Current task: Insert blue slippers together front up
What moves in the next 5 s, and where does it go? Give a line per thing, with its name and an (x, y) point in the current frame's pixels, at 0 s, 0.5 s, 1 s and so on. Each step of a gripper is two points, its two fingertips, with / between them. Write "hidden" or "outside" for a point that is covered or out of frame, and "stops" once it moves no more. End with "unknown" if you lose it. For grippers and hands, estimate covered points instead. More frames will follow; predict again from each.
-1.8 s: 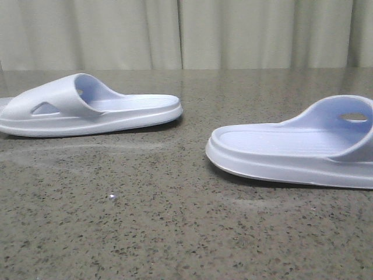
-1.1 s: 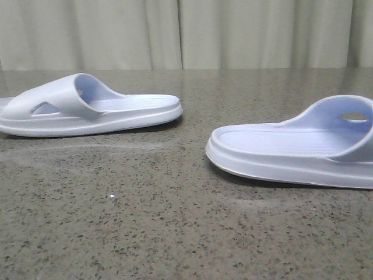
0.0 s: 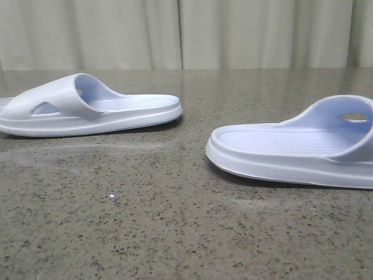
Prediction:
light blue slipper: (309, 148) (309, 148) (309, 148) (309, 148) (309, 148) (309, 148) (305, 147) (301, 146) (298, 144) stops

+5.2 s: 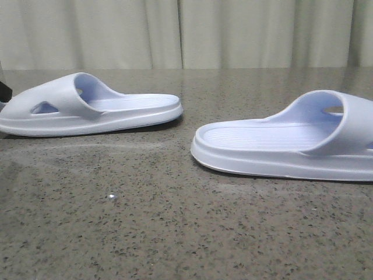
light blue slipper: (86, 111) (88, 110) (71, 97) (77, 82) (84, 66) (88, 60) (88, 69) (86, 65) (92, 53) (87, 60) (86, 93)
light blue slipper: (297, 142) (297, 142) (307, 115) (286, 83) (265, 52) (233, 39) (182, 53) (153, 50) (165, 37) (164, 51) (157, 86)
left gripper: (11, 95)/(2, 134) (13, 99)/(6, 131) outside outside outside (9, 27)/(3, 50) (22, 30)/(11, 51) (23, 30)/(12, 51) (23, 24)/(13, 44) (10, 23)/(2, 47) (17, 68)/(7, 88)
right gripper: outside outside outside outside outside (322, 16)/(337, 30) (261, 43)/(277, 53) (226, 41)/(245, 51) (237, 29)/(258, 44) (324, 6)/(329, 20) outside

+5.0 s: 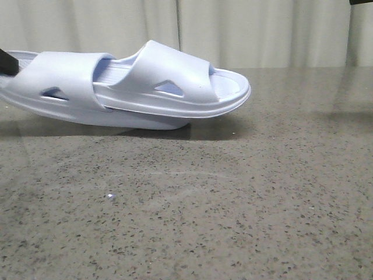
light blue slipper: (86, 93) (90, 100) (95, 106) (98, 111) stops
light blue slipper: (157, 86) (159, 84) (162, 82) stops

